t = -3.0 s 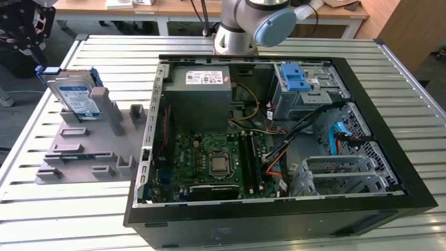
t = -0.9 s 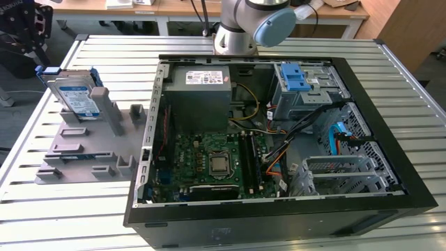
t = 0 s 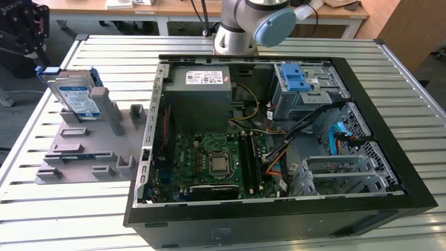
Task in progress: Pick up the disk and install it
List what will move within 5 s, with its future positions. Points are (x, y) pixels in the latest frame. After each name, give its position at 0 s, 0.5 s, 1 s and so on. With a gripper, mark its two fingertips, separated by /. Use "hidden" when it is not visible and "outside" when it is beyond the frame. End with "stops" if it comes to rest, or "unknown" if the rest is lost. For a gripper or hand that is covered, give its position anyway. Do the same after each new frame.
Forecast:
black two-finger gripper: (46, 68)/(51, 65) (46, 69)/(51, 65) (47, 69)/(52, 66) (47, 70)/(52, 66) (45, 72)/(54, 63) (40, 75)/(55, 59) (40, 77)/(57, 60) (41, 79)/(58, 61) stops

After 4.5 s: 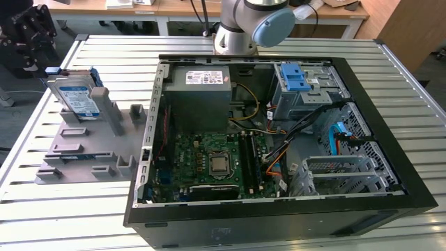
black two-finger gripper: (43, 79)/(59, 62) (44, 80)/(59, 63) (45, 81)/(60, 64) (46, 82)/(60, 65) (48, 84)/(62, 67) (51, 86)/(64, 69) (53, 88)/(65, 71) stops

